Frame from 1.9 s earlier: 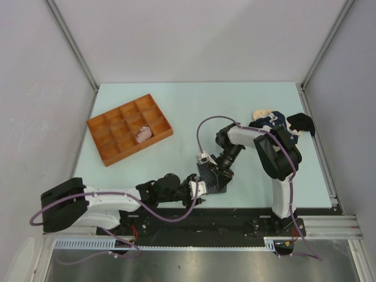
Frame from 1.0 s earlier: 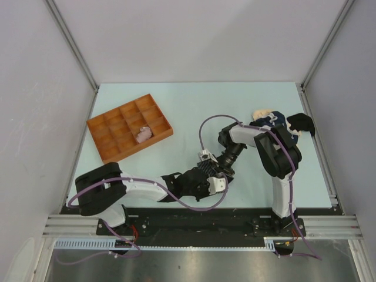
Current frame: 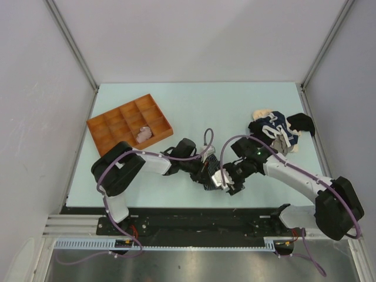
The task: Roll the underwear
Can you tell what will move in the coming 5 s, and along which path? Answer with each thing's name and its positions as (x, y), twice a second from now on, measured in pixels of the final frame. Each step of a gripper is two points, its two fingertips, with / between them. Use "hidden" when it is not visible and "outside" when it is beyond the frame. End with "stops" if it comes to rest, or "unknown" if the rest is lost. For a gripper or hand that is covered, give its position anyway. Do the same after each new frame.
dark striped underwear: (213, 173) (213, 172) (210, 169) (209, 173) (216, 182) (217, 183) (218, 183) (219, 183) (219, 183) (219, 181) (219, 179)
robot's left gripper: (212, 185)/(212, 185) (211, 184)/(211, 184) (193, 163)/(197, 167) (193, 179)/(196, 192) (208, 181)/(209, 194) (212, 185)/(213, 196) (211, 177)/(215, 194) (216, 187)/(217, 194) (215, 189)/(215, 189) (215, 185)/(215, 185) (215, 184)/(215, 184)
robot's right gripper: (226, 192)/(218, 179) (221, 190)/(214, 179) (216, 183)/(213, 176) (214, 181)/(213, 177) (220, 191)/(218, 189) (221, 192)/(220, 190) (221, 191)/(220, 189) (221, 191)/(220, 189) (227, 178)/(225, 173) (233, 186)/(227, 172) (228, 193)/(219, 180)

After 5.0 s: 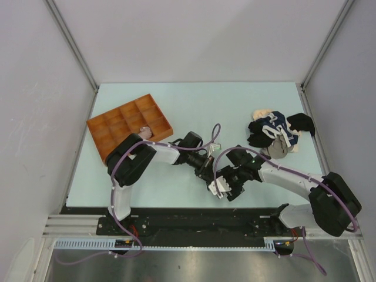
dark striped underwear: (219, 179) (217, 179) (217, 180) (217, 181) (217, 182) (220, 184) (219, 184) (219, 186) stops
robot's left gripper: (215, 184)/(215, 184) (207, 172)/(212, 175) (186, 165)/(196, 172) (196, 176)/(205, 183) (206, 176)/(215, 186) (212, 177)/(219, 186) (212, 180)/(219, 186) (213, 180)/(221, 186) (217, 181)/(224, 186) (218, 184)/(223, 188) (219, 185)/(223, 188)
robot's right gripper: (228, 193)/(219, 180) (221, 183)/(218, 177) (223, 184)/(220, 178) (223, 185)/(220, 180) (223, 185)/(220, 180) (225, 188)/(222, 182) stops

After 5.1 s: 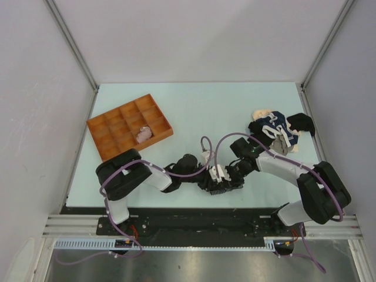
dark striped underwear: (219, 188) (218, 189) (215, 186) (204, 169) (163, 134) (134, 134) (128, 140) (127, 139) stops
robot's left gripper: (219, 185)/(223, 189) (215, 189)/(219, 192) (213, 186)/(216, 188) (203, 170)/(206, 172) (158, 132)/(162, 132) (129, 138)/(134, 137) (123, 143)/(128, 142) (123, 140)/(128, 139) (123, 140)/(127, 140) (125, 139)/(130, 138) (124, 137)/(131, 136)
robot's right gripper: (226, 190)/(223, 182) (231, 187)/(227, 176) (232, 183)/(228, 171) (235, 173)/(234, 160) (238, 170)/(237, 158) (239, 172)/(238, 160) (239, 173)/(238, 161) (239, 173)/(238, 162) (231, 178)/(229, 167) stops

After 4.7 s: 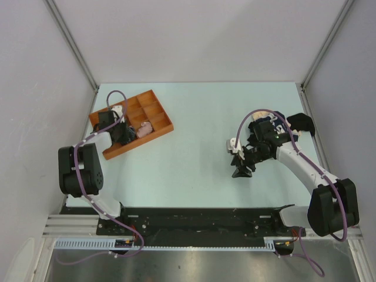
robot's left gripper: (126, 138)/(130, 137) (122, 132)/(133, 130) (125, 129)/(131, 129) (129, 134)/(131, 134) (126, 131)/(132, 131) (125, 135)/(128, 135) (129, 141)/(130, 141) (123, 127)/(129, 127) (125, 132)/(131, 131) (129, 132)/(131, 132) (121, 126)/(132, 126)

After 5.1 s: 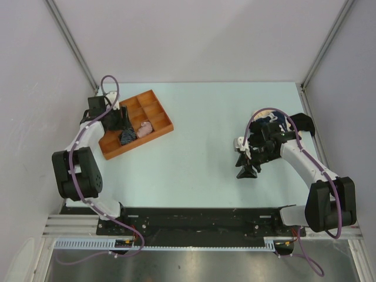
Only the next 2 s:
robot's left gripper: (120, 126)/(131, 125) (123, 138)/(133, 138) (127, 139)/(131, 139) (122, 137)/(135, 136) (105, 115)/(125, 115)
robot's right gripper: (237, 177)/(236, 167) (237, 177)/(236, 167) (237, 177)/(236, 167) (237, 177)/(236, 167) (240, 168)/(241, 153)

